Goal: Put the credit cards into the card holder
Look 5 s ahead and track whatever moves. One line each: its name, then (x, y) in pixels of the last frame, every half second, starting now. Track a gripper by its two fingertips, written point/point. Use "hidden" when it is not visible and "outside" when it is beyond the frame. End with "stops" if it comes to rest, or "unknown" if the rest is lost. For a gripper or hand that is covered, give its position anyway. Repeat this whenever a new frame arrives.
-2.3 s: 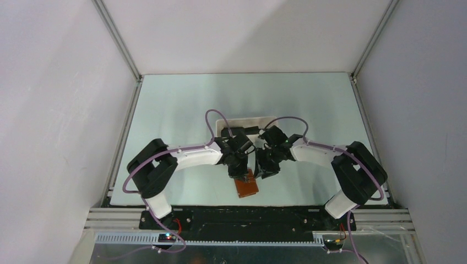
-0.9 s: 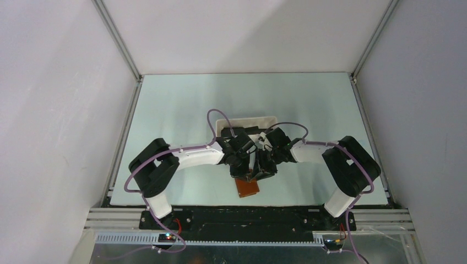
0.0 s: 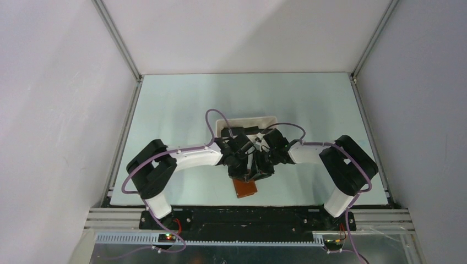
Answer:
robot's left gripper: (246, 181)/(246, 181) (244, 178)/(244, 178) (234, 177)/(245, 175) (241, 182)/(247, 180) (244, 182)/(246, 181) (245, 182)/(245, 182) (243, 180)/(243, 180) (240, 181)/(243, 180) (233, 179)/(238, 178) (233, 181)/(233, 181) (233, 181)/(233, 181)

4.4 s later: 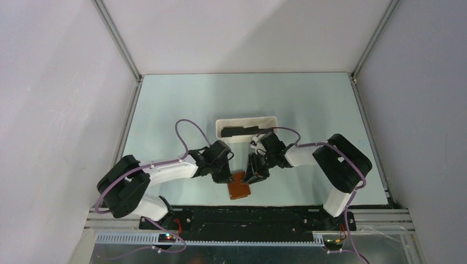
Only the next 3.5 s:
robot's left gripper: (233, 181)/(233, 181) (233, 181)/(233, 181) (233, 182)/(233, 182) (233, 181)/(233, 181) (233, 181)/(234, 181) (232, 181)/(235, 180) (226, 173)/(243, 169) (188, 149)/(204, 141)
robot's right gripper: (243, 182)/(246, 183) (243, 183)/(246, 183) (243, 185)/(246, 185) (244, 186)/(247, 186) (242, 186)/(248, 186) (248, 183)/(258, 183) (247, 177)/(260, 177) (277, 144)/(296, 146)

